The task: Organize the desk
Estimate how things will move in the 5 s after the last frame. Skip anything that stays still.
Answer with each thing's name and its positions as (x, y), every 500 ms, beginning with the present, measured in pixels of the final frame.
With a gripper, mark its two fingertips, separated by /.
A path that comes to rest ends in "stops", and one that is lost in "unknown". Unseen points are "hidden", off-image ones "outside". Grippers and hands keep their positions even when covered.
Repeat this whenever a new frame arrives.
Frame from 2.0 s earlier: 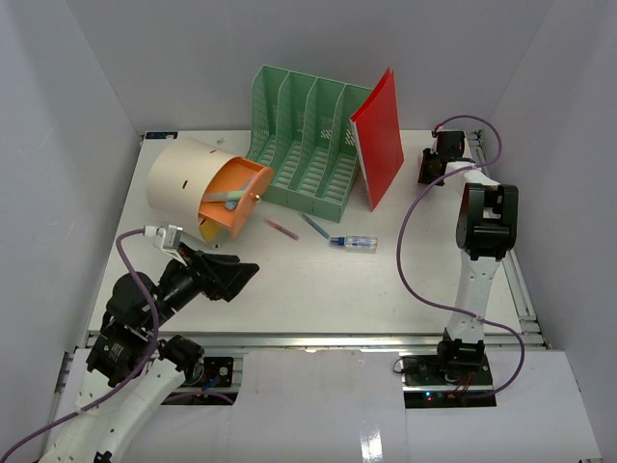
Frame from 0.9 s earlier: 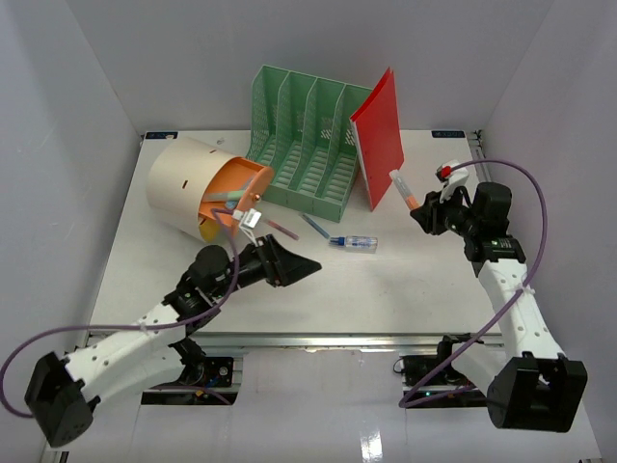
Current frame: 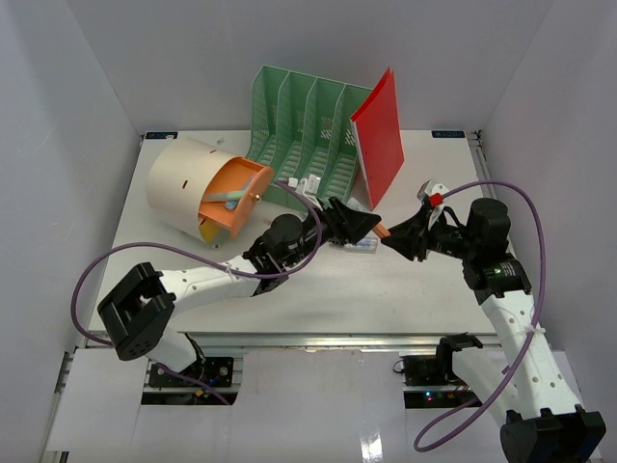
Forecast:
orange highlighter: (368, 218) (367, 223) (331, 221) hidden hidden hidden hidden hidden hidden hidden hidden
orange drawer: (234, 195) (234, 195) (234, 195) (234, 195) (234, 195) (234, 195) (234, 195) (234, 195) (234, 195) (228, 191) (223, 188)
robot's left gripper: (364, 216)/(379, 217) (372, 213)/(375, 213) (325, 204)/(330, 204) (230, 169)/(237, 170) (218, 172)/(225, 174) (217, 167)/(239, 174) (242, 166)/(255, 169) (266, 227)/(270, 228) (267, 226)/(271, 226) (236, 198)/(261, 204) (225, 190)/(257, 198)
robot's right gripper: (381, 238)/(385, 231) (378, 243)/(384, 234) (377, 264)/(392, 230) (384, 266)/(398, 234) (386, 269)/(400, 238) (388, 269)/(401, 237) stops

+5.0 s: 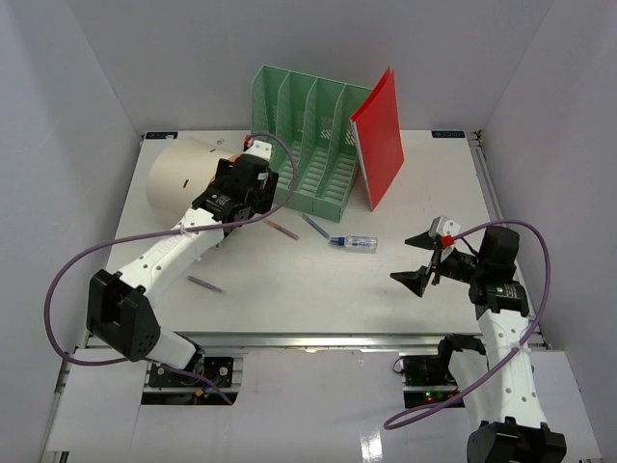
yellow drawer: hidden hidden (225, 202) hidden (225, 202) (225, 202) (225, 202) (226, 202) (236, 206) stops
robot's left gripper: (225, 190)/(257, 198) (225, 181)/(257, 190) (245, 183)/(258, 183) (241, 208)/(263, 202) (236, 201)/(252, 195) (226, 209)/(241, 204) (224, 206)/(237, 201) (229, 203)/(234, 201) (253, 215)/(259, 213) (249, 221)/(273, 215) (268, 234)/(300, 236)

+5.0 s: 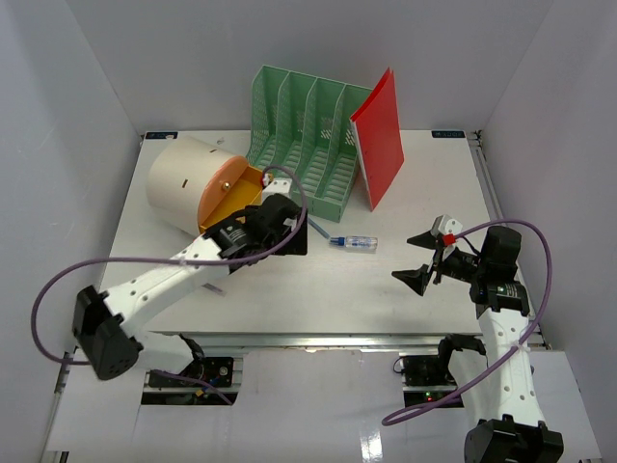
robot's left gripper: (268, 239)/(301, 241) (206, 274)/(225, 260) (181, 287)/(200, 269) (175, 262)/(199, 244) (180, 285)/(196, 262) (190, 291)/(203, 268) (199, 286)/(206, 273) (201, 283)/(206, 274) (203, 282)/(207, 275) (210, 279)/(212, 275) (213, 291)/(214, 289)

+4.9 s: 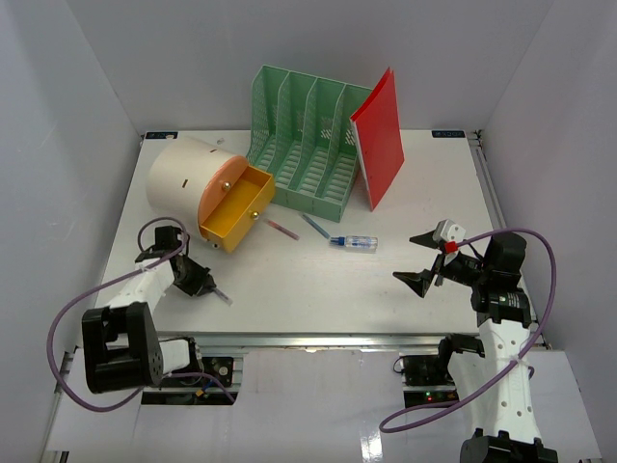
purple pen: (215, 291) (212, 268) (218, 218) (233, 194) hidden hidden hidden (220, 209) stops
blue pen: (315, 226) (315, 226) (315, 226) (315, 226) (315, 226) (315, 226) (315, 226) (315, 226) (314, 228) (303, 208) hidden
clear bottle with blue cap: (355, 242) (355, 242) (355, 242) (355, 242) (355, 242) (355, 242) (355, 242) (355, 242) (355, 244) (356, 248) (356, 256)
robot's left gripper: (212, 288)/(214, 286) (209, 265)/(210, 263) (222, 200)/(224, 199) (232, 192)/(235, 193) (215, 197)/(235, 206) (205, 208)/(239, 216) (202, 260)/(227, 263) (202, 270)/(225, 271) (203, 271)/(225, 272) (203, 276)/(223, 279) (205, 274)/(221, 279)
robot's right gripper: (393, 271)/(409, 239) (393, 271)/(409, 239) (393, 271)/(408, 239) (393, 270)/(408, 239) (389, 272)/(402, 241) (333, 244)/(346, 218) (309, 229)/(327, 213) (315, 231)/(323, 223) (316, 231)/(318, 229) (310, 206)/(311, 203) (266, 213)/(264, 210)

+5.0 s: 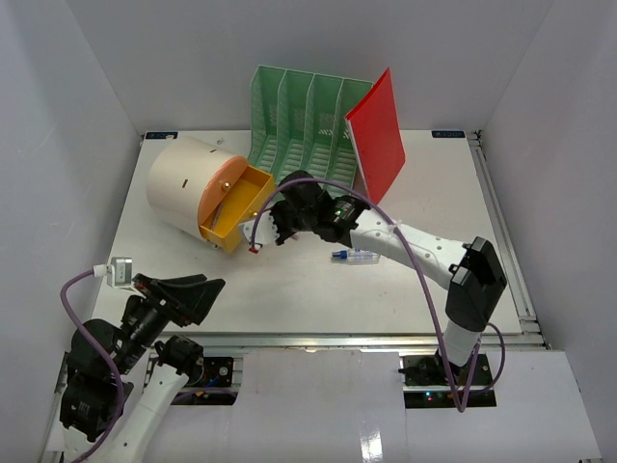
pink pen: (281, 229) hidden hidden (281, 229) hidden hidden hidden hidden hidden hidden (284, 211)
robot's left gripper: (205, 274)/(223, 278) (205, 275)/(221, 279) (214, 279)/(228, 279) (253, 273)/(258, 270) (302, 268)/(326, 261) (292, 248)/(314, 230) (272, 240)/(285, 228) (277, 238)/(287, 231) (284, 238)/(286, 237) (286, 265)/(289, 265) (289, 228)/(292, 229)
robot's right gripper: (275, 213)/(274, 210) (244, 206)/(242, 203) (242, 210)/(228, 191) (335, 194)/(341, 165) (382, 250)/(396, 225) (386, 248)/(400, 225) (389, 246)/(403, 223) stops

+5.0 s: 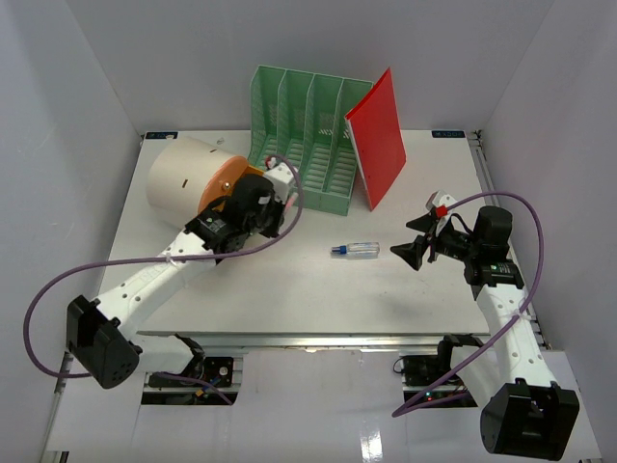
robot's left gripper: (280, 219)/(282, 220) (249, 190)/(252, 191) (222, 190)/(243, 199) (263, 198)/(263, 198) (275, 227)/(277, 228) (238, 208)/(263, 219) (233, 207)/(259, 217) (244, 224)/(256, 222) (237, 232)/(249, 225) (227, 230)/(236, 223) (228, 221)/(238, 214)

